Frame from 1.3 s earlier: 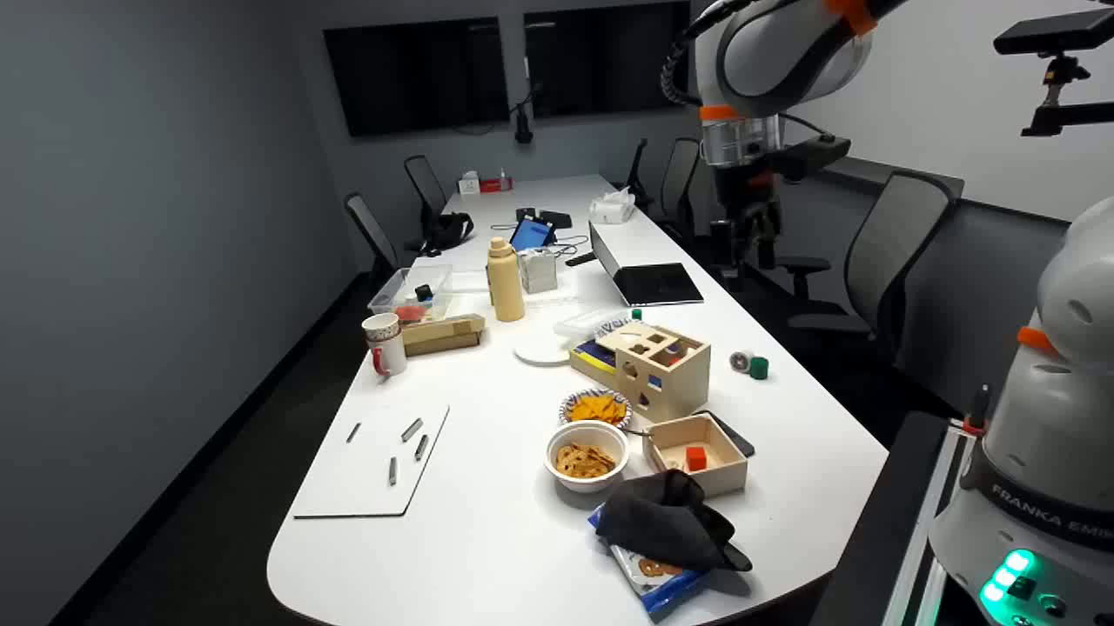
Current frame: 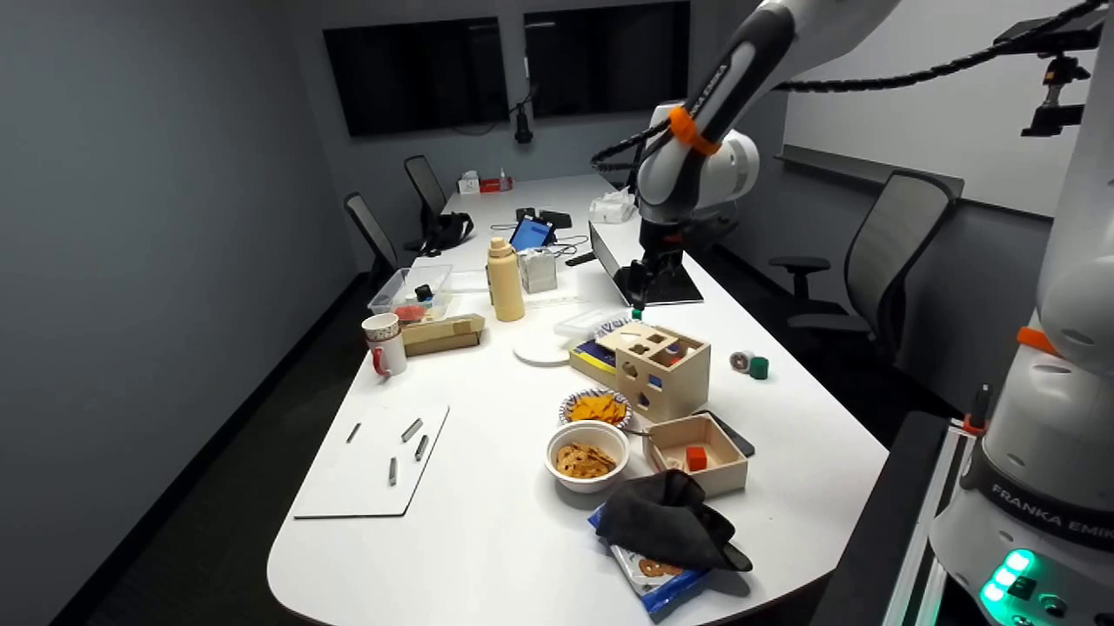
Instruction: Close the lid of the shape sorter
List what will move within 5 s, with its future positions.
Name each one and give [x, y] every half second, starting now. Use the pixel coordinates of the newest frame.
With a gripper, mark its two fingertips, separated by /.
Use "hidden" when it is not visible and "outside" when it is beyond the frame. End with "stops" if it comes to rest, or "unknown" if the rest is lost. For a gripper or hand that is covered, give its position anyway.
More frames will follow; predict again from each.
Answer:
wooden lid with shape cutouts: [648, 344] [648, 344] [648, 344] [648, 344] [648, 344] [648, 344] [652, 345] [656, 346] [662, 349] [667, 351] [671, 352]
gripper: [663, 290]/[640, 309] [626, 307]/[603, 323] [625, 312]/[601, 327] [622, 314]/[598, 328] [620, 320]/[596, 333] [621, 326]/[596, 339] [623, 328]/[599, 341] [629, 332]/[604, 345] [636, 335]/[611, 348] [644, 339]/[618, 351] [649, 341]/[623, 354]

